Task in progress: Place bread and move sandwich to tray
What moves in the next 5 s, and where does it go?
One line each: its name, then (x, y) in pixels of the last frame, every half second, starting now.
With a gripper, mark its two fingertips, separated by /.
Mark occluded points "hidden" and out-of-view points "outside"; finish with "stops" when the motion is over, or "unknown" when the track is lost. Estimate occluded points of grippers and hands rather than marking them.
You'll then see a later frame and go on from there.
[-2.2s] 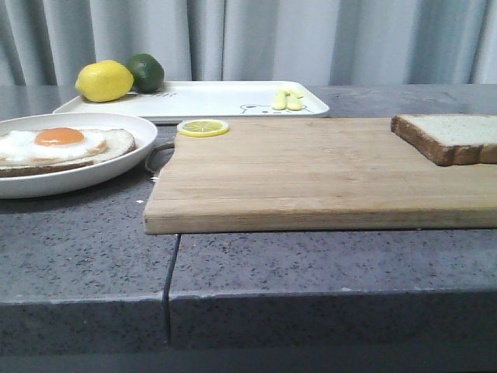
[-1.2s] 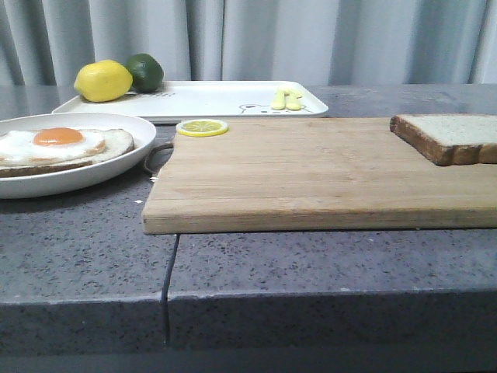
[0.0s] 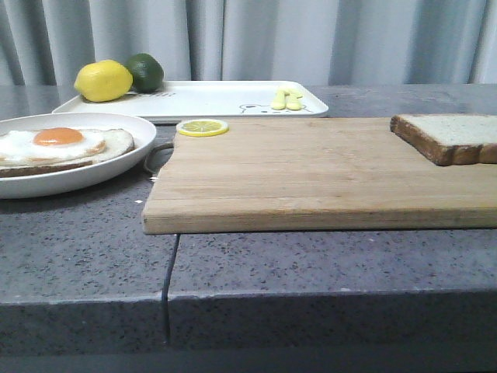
white bread slice: (455, 138) (455, 138) (454, 138) (460, 48) (304, 3) (149, 18) (73, 62) (43, 99) (51, 119) (56, 127) (57, 126)
robot's right gripper: outside outside outside outside outside outside (102, 26)/(114, 40) (87, 75)/(99, 88) (91, 104)/(103, 115) (79, 105)/(115, 139) (102, 61)/(142, 98)

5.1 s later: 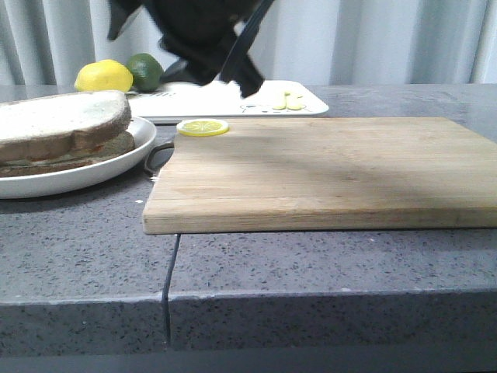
robot's right gripper: (118, 41)/(157, 79) outside outside outside outside outside outside stops

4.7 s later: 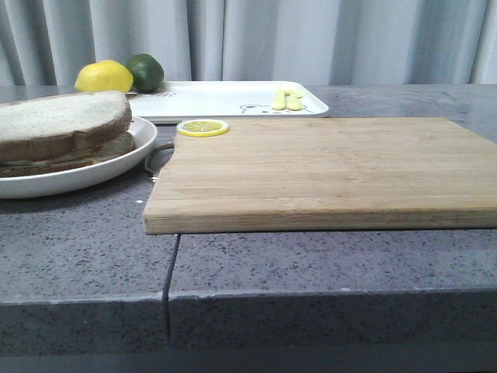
white bread slice: (57, 125) (57, 125) (57, 125) (57, 125) (57, 125) (57, 125) (57, 125) (57, 124) (56, 117) (55, 111) (69, 51)
round white plate: (56, 155) (56, 155) (56, 155) (56, 155) (56, 155) (56, 155) (56, 155) (55, 154) (52, 149) (50, 144) (69, 74)
bread slice with fried egg: (56, 152) (56, 152) (56, 152) (56, 152) (56, 152) (56, 152) (56, 152) (55, 151) (53, 146) (52, 141) (69, 70)

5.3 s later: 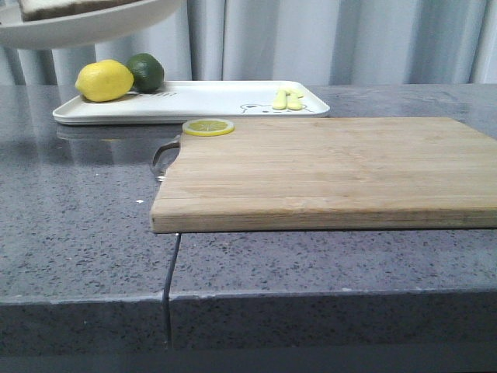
white bread slice: (82, 2) (154, 11) (194, 36) (206, 66) (211, 74) (208, 77) stops
round white plate: (85, 17) (144, 28) (184, 55) (198, 86) (201, 93) (198, 95) stops
bread slice with fried egg: (84, 12) (152, 25) (191, 51) (204, 82) (208, 90) (206, 92) stops
robot's left gripper: (3, 35)/(4, 34) (99, 33)/(100, 31) (143, 69)/(143, 68) (158, 98)/(159, 97) (160, 97)/(161, 96) (155, 102)/(156, 101) (155, 102)/(158, 99) (152, 100)/(165, 86) (137, 73)/(150, 60) outside outside

